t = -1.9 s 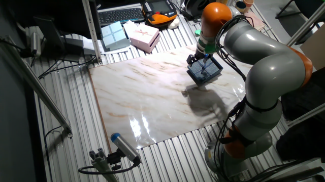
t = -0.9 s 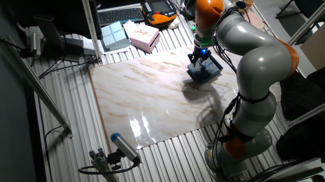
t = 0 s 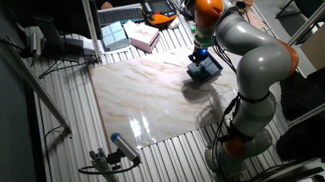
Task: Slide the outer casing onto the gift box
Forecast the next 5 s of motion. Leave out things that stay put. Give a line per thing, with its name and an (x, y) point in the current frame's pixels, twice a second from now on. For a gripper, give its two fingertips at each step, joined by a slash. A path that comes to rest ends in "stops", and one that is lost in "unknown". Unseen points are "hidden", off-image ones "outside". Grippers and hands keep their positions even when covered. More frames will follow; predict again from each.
gripper: (196, 65)/(196, 65) (196, 65)/(196, 65) (196, 65)/(196, 65) (196, 65)/(196, 65) (196, 64)/(196, 64) (196, 64)/(196, 64) (197, 65)/(197, 65) (195, 69)/(195, 69) (194, 71)/(194, 71) (193, 73)/(193, 73) (192, 74)/(192, 74)

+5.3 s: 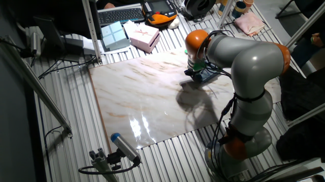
gripper: (192, 74)/(192, 74) (193, 75)/(193, 75) (194, 75)/(194, 75) (196, 74)/(196, 74) (196, 73)/(196, 73) (196, 73)/(196, 73) (197, 73)/(197, 73) (198, 72)/(198, 72) stops

